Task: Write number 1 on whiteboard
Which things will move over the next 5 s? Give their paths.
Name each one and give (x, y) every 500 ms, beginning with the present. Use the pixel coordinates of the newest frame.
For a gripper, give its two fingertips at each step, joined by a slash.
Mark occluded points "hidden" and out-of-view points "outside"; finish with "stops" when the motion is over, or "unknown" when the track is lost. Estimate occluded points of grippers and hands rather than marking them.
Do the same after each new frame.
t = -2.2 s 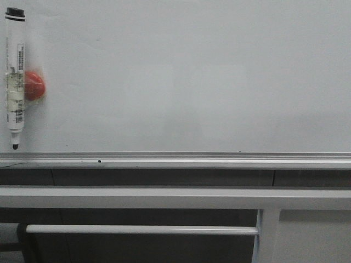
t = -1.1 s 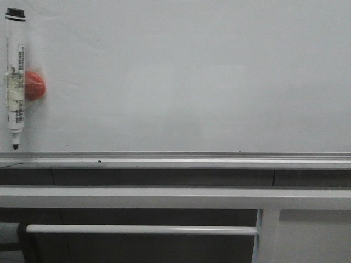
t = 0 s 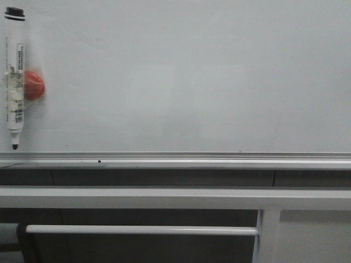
white marker with taped red magnet: (16, 78) (16, 78) (16, 78) (16, 78) (16, 78) (17, 78) (17, 93) (32, 111) (58, 118) (78, 103) (88, 97)
left gripper: outside outside outside outside outside (39, 112)/(4, 106) (38, 140)/(9, 134) (46, 165)/(24, 156) (64, 176)/(43, 160) (67, 161)/(50, 136) (66, 153)/(52, 123)

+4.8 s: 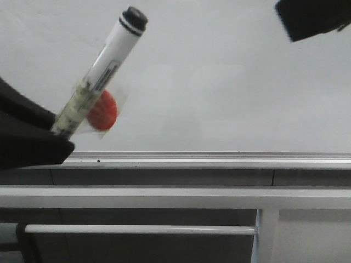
white marker with taped red magnet: (89, 94) (85, 102) (81, 110) (86, 102) (91, 94) (88, 104) (97, 97) (140, 57) (252, 14) (262, 26) (246, 52)
left gripper: (69, 152)/(55, 122) (61, 156)/(49, 126) (54, 160)/(43, 131) (57, 152)/(47, 122) (62, 145)/(51, 115) (63, 152)/(55, 118) (45, 140)/(43, 90) (0, 110)/(1, 43) outside outside outside
right gripper: (284, 25)/(299, 16) (207, 61)/(227, 48) (131, 98)/(154, 79) (85, 91)/(123, 73) (60, 81)/(104, 67) (75, 100)/(96, 93) (87, 92)/(106, 85) (138, 47)/(153, 45) (270, 8)/(279, 7) (277, 21)/(285, 19) (252, 47)/(261, 42)

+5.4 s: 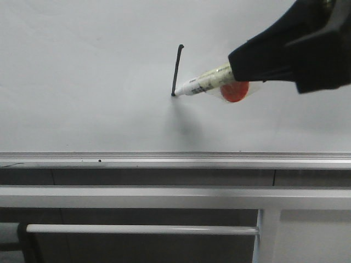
white marker with taped red magnet: (233, 72) (231, 109) (219, 109) (206, 106) (187, 112) (184, 109) (178, 98) (174, 89) (176, 88) (179, 93) (156, 86)
left gripper: outside outside outside (20, 168)/(34, 87) (88, 151)/(91, 76) (120, 140)/(117, 70) (140, 136)/(135, 69) (141, 131)/(139, 81) (144, 123)/(143, 92) (145, 127)/(143, 99) (127, 119)/(122, 97)
right gripper: (233, 68)/(241, 61) (230, 105)/(240, 95) (220, 107)/(231, 94) (210, 100)/(221, 88) (191, 104)/(202, 91) (188, 100)/(199, 88) (183, 87)/(193, 76) (179, 76)/(189, 67) (180, 76)/(190, 65) (177, 49)/(202, 38) (169, 5)/(219, 0)

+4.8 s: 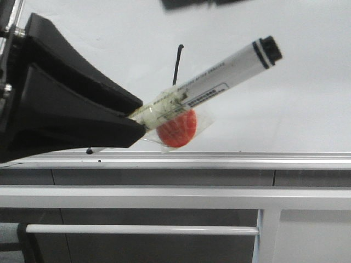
white marker with taped red magnet: (178, 100) (124, 63) (83, 41) (97, 75) (94, 63) (78, 58) (61, 58) (37, 52) (30, 51) (28, 52) (41, 64)
left gripper: (141, 133)/(139, 107) (105, 99)/(95, 82) (79, 79)/(62, 69) (92, 117)/(73, 106) (91, 104)/(72, 95) (78, 97)/(60, 89) (63, 94)/(45, 88) (48, 83)/(28, 78) (45, 82)/(25, 78) (46, 84)/(26, 80) (55, 97)/(35, 92)

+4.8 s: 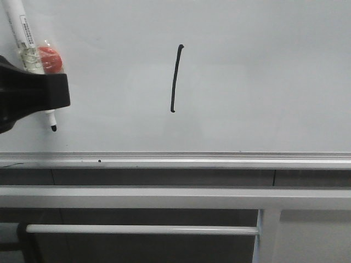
white marker with taped red magnet: (31, 54) (46, 70) stops
left gripper: (48, 87)/(29, 82) (59, 103)/(38, 98) (45, 109)/(22, 104) (21, 121)/(0, 116) (20, 123)/(1, 116) (28, 107)/(8, 100) (30, 74)/(10, 68) (18, 35)/(0, 32) outside outside outside

